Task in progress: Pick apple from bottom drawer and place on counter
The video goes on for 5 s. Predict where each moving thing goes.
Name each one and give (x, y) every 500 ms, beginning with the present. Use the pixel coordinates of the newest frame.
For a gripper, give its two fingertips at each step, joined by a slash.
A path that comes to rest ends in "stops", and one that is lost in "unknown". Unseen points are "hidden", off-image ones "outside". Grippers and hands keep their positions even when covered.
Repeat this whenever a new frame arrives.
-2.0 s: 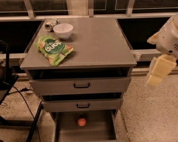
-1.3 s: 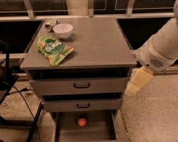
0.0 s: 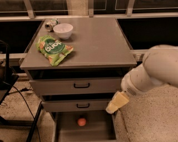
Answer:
gripper with yellow fingers: (122, 80)/(108, 111) (116, 98)/(99, 126) (113, 106)/(94, 133) (113, 109)/(91, 137) (112, 112)/(88, 140) (108, 112)/(87, 141) (103, 111)/(87, 141) (103, 112)/(91, 141) (102, 113)/(92, 141) (101, 115)/(91, 141) (98, 117)/(90, 141)

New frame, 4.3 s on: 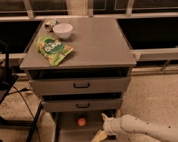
gripper with yellow fingers: (102, 114)/(92, 141) (99, 117)/(90, 141) (97, 117)/(89, 141) (96, 118)/(88, 141) (95, 118)/(87, 141) (94, 118)/(86, 141) (93, 116)/(85, 140) (92, 114)/(84, 138) (91, 113)/(83, 136) (89, 113)/(81, 135) (87, 112)/(80, 134)

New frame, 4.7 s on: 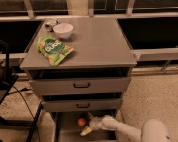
gripper with yellow fingers: (88, 113)/(81, 135) (86, 112)/(79, 134) (83, 113)/(77, 132) (81, 113)/(76, 131) (78, 116)/(75, 127) (78, 117)/(75, 127) (77, 118)/(75, 127) (77, 118)/(75, 127) (77, 118)/(75, 127) (78, 117)/(75, 127) (80, 115)/(76, 130)

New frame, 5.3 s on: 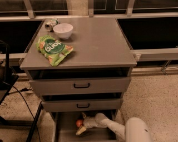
red apple: (80, 123) (80, 123) (80, 124) (79, 124) (79, 124) (79, 125) (81, 127) (85, 131) (86, 133) (86, 131) (85, 128)
gripper with yellow fingers: (82, 113)/(76, 134) (79, 116)/(76, 130) (79, 118)/(76, 128) (79, 118)/(76, 128) (78, 119)/(75, 129) (79, 119)/(76, 130) (80, 121)/(77, 133) (84, 125)/(81, 137) (85, 126)/(82, 139) (85, 125)/(82, 137) (83, 121)/(80, 135)

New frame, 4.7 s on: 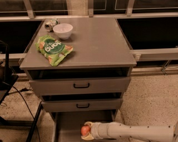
red apple: (86, 131) (84, 126) (84, 120) (84, 115) (86, 112) (91, 107) (96, 101) (98, 98) (99, 94) (103, 86) (107, 75)
gripper with yellow fingers: (85, 124)/(81, 137) (83, 119)/(80, 133) (82, 113)/(79, 128) (82, 108)/(80, 123) (84, 105)/(81, 120) (89, 99)/(85, 114) (94, 94)/(89, 108) (96, 91)/(91, 104) (97, 88)/(92, 101) (101, 79)/(95, 92) (104, 68)/(98, 81)

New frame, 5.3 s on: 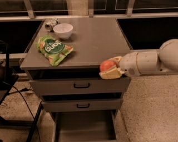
red apple: (108, 67) (105, 58) (100, 52) (99, 51) (98, 50) (95, 48) (93, 46) (91, 46) (91, 46) (90, 45) (90, 44)
gripper with yellow fingers: (107, 61)/(99, 74) (104, 51)/(97, 64) (99, 46)/(91, 58) (98, 45)/(90, 57) (97, 44)/(89, 56) (94, 42)/(87, 53) (93, 40)/(85, 51) (91, 41)/(83, 51) (90, 40)/(83, 50) (91, 39)/(82, 52) (91, 39)/(82, 53)

